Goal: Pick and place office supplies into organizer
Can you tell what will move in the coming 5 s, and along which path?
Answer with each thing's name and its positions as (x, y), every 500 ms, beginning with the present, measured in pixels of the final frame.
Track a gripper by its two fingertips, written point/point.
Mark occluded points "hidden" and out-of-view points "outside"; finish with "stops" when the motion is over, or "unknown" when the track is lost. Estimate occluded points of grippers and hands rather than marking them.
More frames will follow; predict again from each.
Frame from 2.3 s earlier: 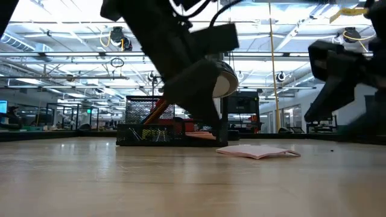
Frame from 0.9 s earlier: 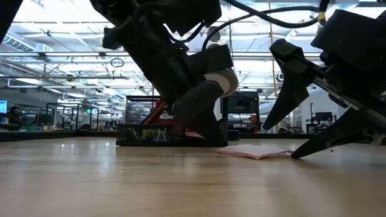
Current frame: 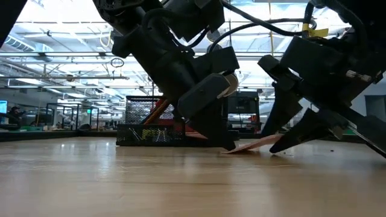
pink sticky note pad: (255, 145) (261, 122) (218, 82) (205, 92) (202, 110) (202, 127) (201, 134) (201, 135) stops
robot's left gripper: (232, 147)/(233, 148) (209, 93)/(209, 94) (143, 55)/(141, 55) (104, 61)/(101, 61) (110, 66)/(108, 66) stops
robot's right gripper: (285, 174)/(276, 163) (269, 123)/(268, 123) (219, 78)/(219, 78) (208, 93)/(208, 93) (207, 116)/(207, 116) (207, 128)/(206, 124) (201, 109)/(200, 99) (205, 112)/(204, 110) (206, 140)/(206, 140) (202, 141)/(202, 141) (198, 135)/(198, 135)

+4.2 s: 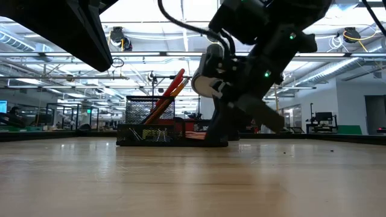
robot's left gripper: (110, 66)/(108, 67) (110, 66)/(108, 67) (111, 63)/(108, 64) outside outside outside (116, 21)/(116, 21) (101, 23)/(101, 23) (92, 35)/(92, 35) (91, 36)/(91, 36) (78, 36)/(78, 36)
robot's right gripper: (205, 146)/(205, 146) (200, 138)/(200, 138) (204, 120)/(204, 120) (205, 24)/(205, 24) (225, 60)/(225, 60) (262, 41)/(262, 41) (274, 43)/(274, 43) (280, 53)/(280, 53) (287, 46)/(287, 46) (287, 56)/(287, 56) (291, 70)/(291, 70)

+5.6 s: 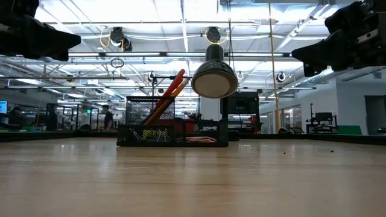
robot's left gripper: (79, 38)/(79, 38) (83, 42)/(83, 42) (83, 47)/(83, 47) (82, 51)/(82, 51) stops
robot's right gripper: (296, 66)/(296, 66) (293, 64)/(293, 64) (289, 71)/(289, 71) stops

